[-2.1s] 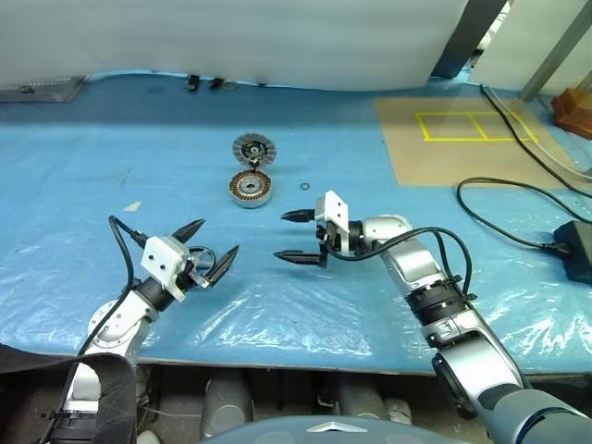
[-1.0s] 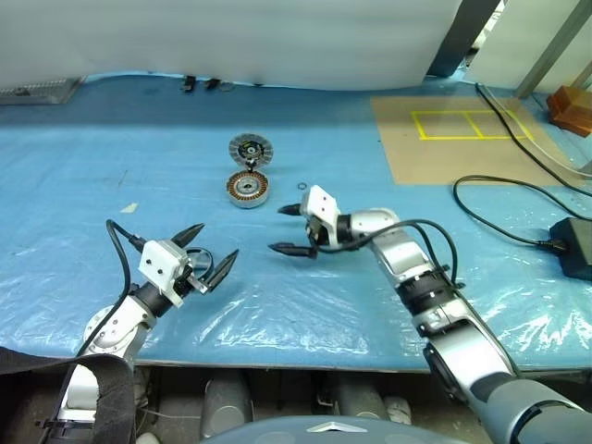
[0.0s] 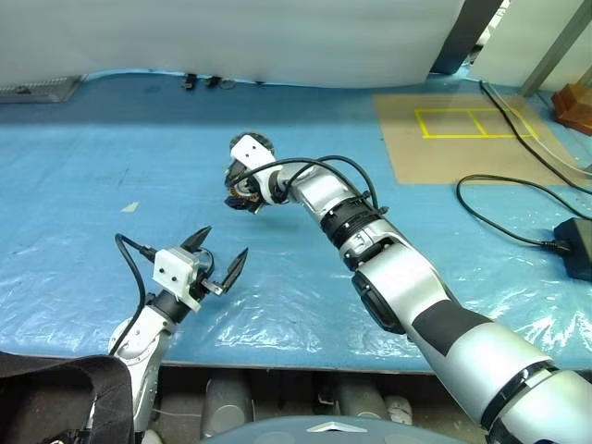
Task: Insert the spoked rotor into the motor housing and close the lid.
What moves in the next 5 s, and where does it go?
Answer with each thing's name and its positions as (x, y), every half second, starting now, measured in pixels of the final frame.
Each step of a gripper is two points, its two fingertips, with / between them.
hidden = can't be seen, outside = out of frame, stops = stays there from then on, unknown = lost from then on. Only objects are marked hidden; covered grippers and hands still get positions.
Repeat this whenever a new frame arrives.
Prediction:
motor housing with copper coils: (248, 187) (251, 187) (247, 187) (245, 187) (246, 187) (247, 191) (250, 203) (251, 204) (252, 205) (253, 209) (255, 219)
round motor lid: (252, 149) (253, 149) (251, 149) (249, 149) (250, 152) (251, 157) (251, 164) (252, 164) (253, 164) (252, 170) (253, 180)
left gripper: (211, 227)/(248, 248) (218, 227)/(255, 249) (229, 222)/(265, 244) (211, 227)/(249, 247) (198, 232)/(236, 252) (194, 230)/(232, 250) (195, 226)/(233, 245) (195, 222)/(233, 243) (192, 222)/(232, 243) (186, 224)/(226, 245) (186, 228)/(225, 250)
right gripper: (231, 170)/(225, 202) (246, 180)/(242, 209) (260, 180)/(257, 209) (255, 185)/(248, 218) (251, 193)/(242, 230) (255, 199)/(248, 240) (260, 202)/(257, 242) (252, 192)/(242, 224) (256, 199)/(249, 225) (260, 205)/(254, 224) (265, 207)/(257, 231)

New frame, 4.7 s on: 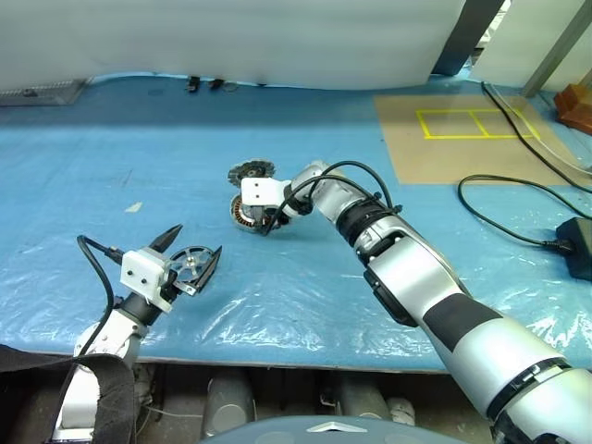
motor housing with copper coils: (253, 212) (256, 224) (260, 236) (265, 243) stops
round motor lid: (252, 173) (254, 184) (257, 196) (261, 202) stops
left gripper: (182, 225)/(222, 246) (189, 230)/(227, 252) (196, 235)/(233, 259) (201, 238)/(237, 263) (203, 233)/(239, 258) (199, 242)/(238, 265) stops
right gripper: (262, 207)/(256, 225) (267, 207)/(258, 236) (272, 207)/(259, 247) (283, 203)/(268, 244) (307, 189)/(290, 214) (306, 179)/(290, 198) (302, 177)/(287, 195) (305, 174)/(287, 192) (305, 181)/(296, 191) (303, 183)/(296, 193) (300, 184)/(294, 196)

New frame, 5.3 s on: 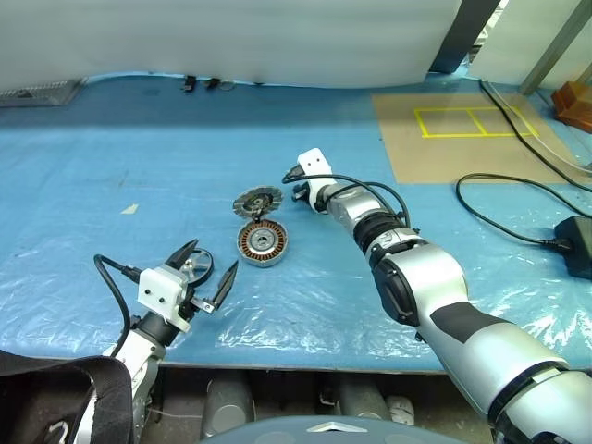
small dark washer: (298, 189) (302, 188) (307, 184) (297, 214) (277, 228) (268, 233) (261, 238) stops
left gripper: (198, 240)/(238, 261) (200, 238)/(240, 259) (206, 233)/(245, 257) (199, 242)/(236, 268) (203, 242)/(240, 268) (207, 243)/(244, 268) (210, 243)/(247, 268) stops
right gripper: (299, 185)/(292, 197) (302, 184)/(297, 196) (308, 179)/(304, 185) (298, 209)/(296, 220) (278, 222)/(276, 233) (269, 227)/(266, 237) (263, 231)/(259, 241) stops

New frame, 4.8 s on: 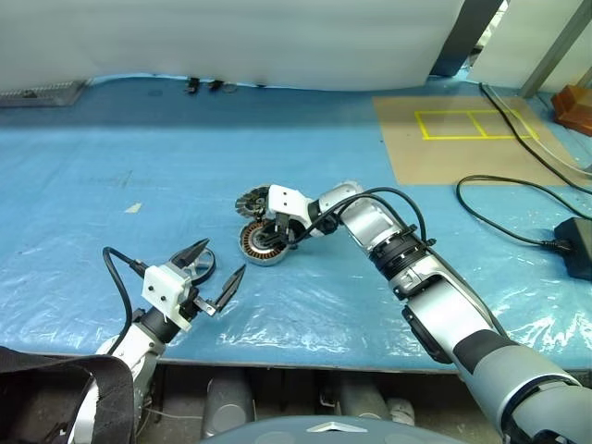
left gripper: (209, 239)/(246, 264) (210, 238)/(246, 263) (210, 237)/(246, 263) (210, 237)/(246, 263) (209, 239)/(246, 264) (210, 238)/(247, 264) (212, 238)/(247, 264) (205, 238)/(240, 261) (179, 219)/(215, 240) (163, 248)/(174, 258) (176, 241)/(184, 253)
right gripper: (264, 232)/(260, 242) (265, 232)/(261, 242) (265, 232)/(262, 242) (263, 226)/(259, 249) (262, 222)/(259, 246) (260, 229)/(258, 244) (258, 235)/(256, 242) (257, 237)/(256, 241) (251, 243)/(249, 248) (240, 256)/(239, 260) (241, 257)/(240, 262)

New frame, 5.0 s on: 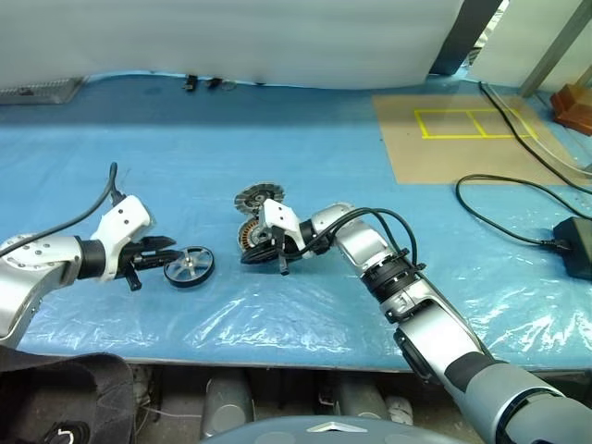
spoked rotor: (189, 266) (189, 267) (190, 268) (186, 269) (192, 266) (233, 234) (254, 228) (253, 231) (258, 233) (264, 235) (267, 236)
left gripper: (176, 241)/(184, 253) (179, 244)/(187, 264) (182, 246)/(189, 274) (179, 256)/(186, 282) (188, 254)/(193, 274) (228, 225)/(234, 241) (248, 219)/(255, 232) (248, 222)/(254, 235) (251, 228)/(256, 238) (257, 235)/(261, 240) (258, 232)/(262, 235)
right gripper: (241, 257)/(240, 262) (242, 256)/(241, 261) (242, 255)/(241, 260) (248, 250)/(247, 254) (255, 244)/(254, 247) (273, 226)/(272, 231) (280, 217)/(279, 221) (282, 215)/(282, 219) (282, 213)/(282, 217) (281, 212)/(281, 216) (281, 208)/(280, 212)

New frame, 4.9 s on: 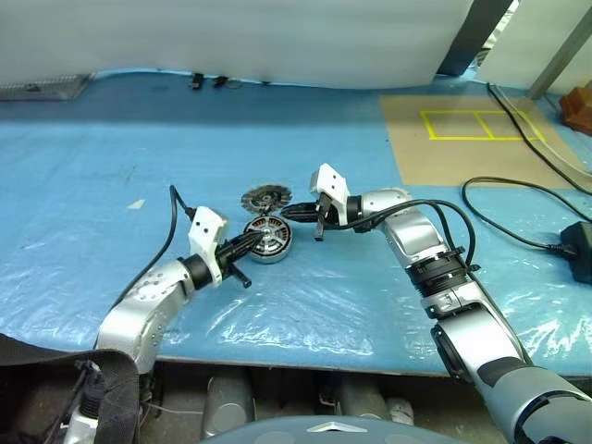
round motor lid: (266, 198) (263, 198) (259, 197) (257, 199) (258, 214) (262, 228) stops
left gripper: (260, 232)/(264, 235) (251, 232)/(254, 235) (241, 231)/(244, 234) (222, 238)/(224, 240) (209, 249)/(212, 251) (209, 251)/(212, 253) (214, 249)/(218, 252) stops
right gripper: (281, 211)/(280, 215) (282, 196)/(281, 200) (282, 181)/(282, 185) (263, 174)/(263, 179) (242, 198)/(242, 202) (245, 219)/(245, 224) (256, 210)/(255, 238) (258, 211)/(256, 242) stops

